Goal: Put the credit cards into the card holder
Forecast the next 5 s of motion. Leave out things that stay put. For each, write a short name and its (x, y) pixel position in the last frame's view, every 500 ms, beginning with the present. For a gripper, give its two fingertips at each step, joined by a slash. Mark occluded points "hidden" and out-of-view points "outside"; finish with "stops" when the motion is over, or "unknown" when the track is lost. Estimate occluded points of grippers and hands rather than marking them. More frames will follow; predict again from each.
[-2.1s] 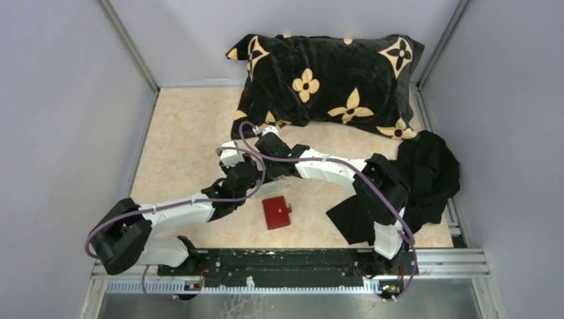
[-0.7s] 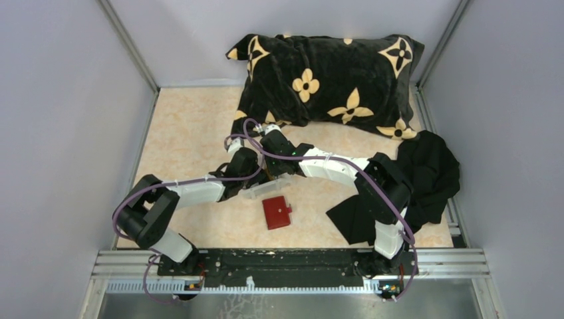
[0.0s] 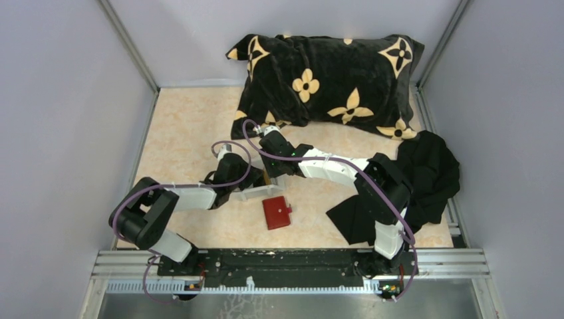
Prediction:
stack of dark and gold cards: (260, 179) (257, 180) (256, 180) (257, 180) (258, 180) (259, 180) (261, 182) (264, 184) stops
robot's left gripper: (262, 170)/(262, 170) (263, 167)/(263, 167) (262, 167)/(262, 167) (261, 167)/(261, 167) (261, 167)/(261, 167) (261, 167)/(261, 167) (262, 168)/(262, 168) (267, 174)/(267, 174) (269, 179)/(269, 179) (268, 180)/(268, 180) (276, 174)/(276, 174)
robot's right gripper: (267, 173)/(272, 171) (262, 173)/(266, 171) (261, 174)/(265, 172) (261, 176)/(266, 174) (259, 177)/(268, 175) (259, 177)/(268, 176) (268, 172)/(278, 171) (274, 174)/(283, 173) (289, 183)/(298, 181) (296, 195)/(299, 194) (285, 194)/(287, 193)

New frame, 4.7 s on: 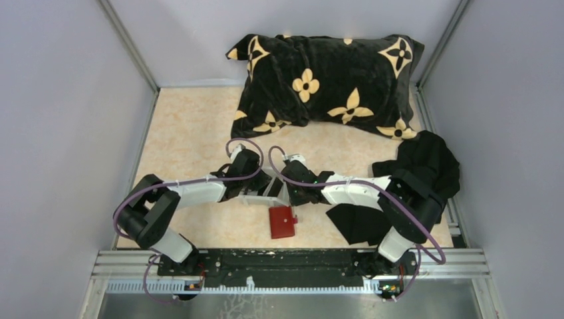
white plastic bin: (266, 187) (263, 182) (261, 176) (256, 172) (253, 171) (252, 173) (252, 176) (252, 179) stops
stack of dark and gold cards: (270, 187) (265, 182) (260, 177) (255, 174) (253, 173) (253, 174) (254, 175) (253, 178) (253, 180) stops
robot's left gripper: (272, 178)/(272, 178) (276, 173)/(276, 173) (272, 167)/(272, 167) (264, 157)/(264, 157) (253, 162)/(253, 162) (255, 171)/(255, 171) (256, 171)/(256, 171) (257, 178)/(257, 178) (256, 174)/(256, 174) stops
robot's right gripper: (291, 200)/(293, 200) (279, 189)/(281, 189) (279, 180)/(281, 179) (276, 169)/(278, 168) (276, 169)/(282, 168) (274, 167)/(282, 165) (264, 167)/(274, 164) (262, 170)/(273, 167) (257, 173)/(271, 167) (259, 179)/(273, 173) (264, 175)/(270, 172)

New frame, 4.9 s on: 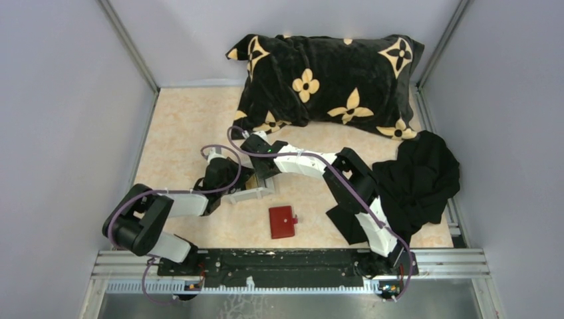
white plastic bin: (249, 182) (250, 183) (254, 183) (259, 174) (260, 173) (259, 175) (261, 176) (262, 176) (266, 177) stops
silver credit card: hidden hidden (243, 186) (254, 176) (259, 175) (262, 176) hidden hidden hidden hidden hidden
stack of dark and gold cards: (250, 182) (251, 182) (255, 181) (263, 171) (264, 170) (263, 173) (264, 174) (264, 174) hidden hidden hidden
robot's left gripper: (255, 170)/(255, 170) (249, 178)/(249, 178) (245, 175)/(245, 175) (245, 165)/(247, 163) (248, 168)/(256, 164) (252, 172)/(262, 167) (256, 174)/(266, 169) (257, 172)/(272, 165) (265, 175)/(276, 169) (273, 171)/(273, 171) (271, 172)/(271, 172)
robot's right gripper: (264, 176)/(271, 173) (265, 174)/(270, 171) (270, 172)/(275, 170) (276, 152)/(282, 150) (277, 148)/(283, 145) (276, 150)/(281, 146) (279, 151)/(284, 147) stops

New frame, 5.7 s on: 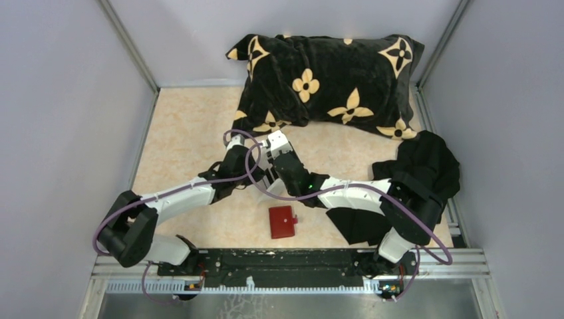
robot's left gripper: (263, 171)/(263, 171) (260, 172)/(260, 172) (260, 172)/(260, 172) (262, 171)/(262, 171) (262, 173)/(263, 172) (264, 172)/(264, 172) (261, 174)/(261, 174) (260, 175)/(260, 175) (260, 183)/(260, 183) (262, 183)/(262, 183) (255, 172)/(255, 172)

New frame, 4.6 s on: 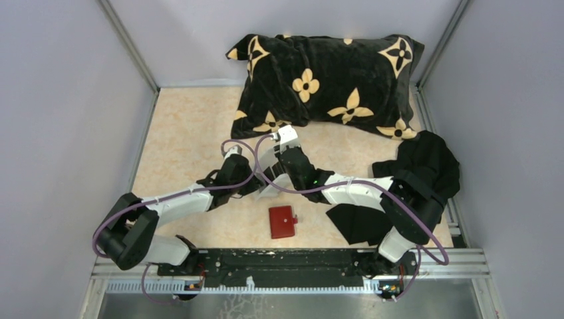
silver credit card: hidden (256, 173) (256, 167) (255, 155) (262, 157) (269, 167) (273, 170) (274, 169) (277, 173) (279, 179) (288, 197)
robot's left gripper: (261, 182)/(261, 182) (255, 170)/(255, 170) (255, 164)/(255, 164) (254, 150)/(254, 150) (261, 154)/(261, 154) (270, 163)/(270, 163) (274, 167)/(274, 167) (276, 167)/(276, 167) (277, 170)/(277, 170) (264, 174)/(267, 171) (268, 200)/(271, 199)
robot's right gripper: (284, 151)/(291, 148) (288, 150)/(294, 149) (287, 155)/(298, 153) (280, 146)/(305, 140) (279, 151)/(291, 148) (279, 168)/(288, 164) (282, 168)/(288, 166) (279, 173)/(285, 171) (279, 172)/(279, 172) (284, 175)/(284, 175) (288, 202)/(288, 202)

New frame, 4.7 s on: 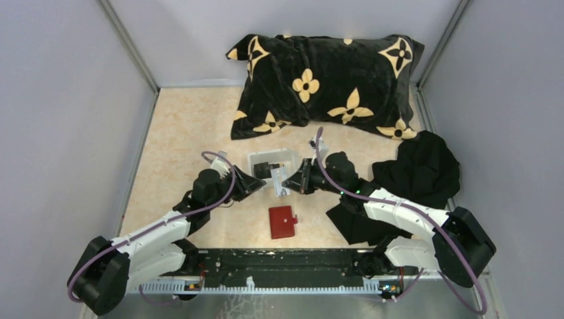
silver credit card: (280, 182) (295, 210) (297, 211) (297, 215) stops
robot's left gripper: (261, 184)/(265, 182) (270, 206)/(273, 205) (274, 211)/(276, 211) (269, 211)/(273, 210) (266, 219)/(269, 218) stops
robot's right gripper: (283, 183)/(283, 183) (297, 211)/(297, 211) (300, 212)/(300, 212) (300, 216)/(300, 216) stops

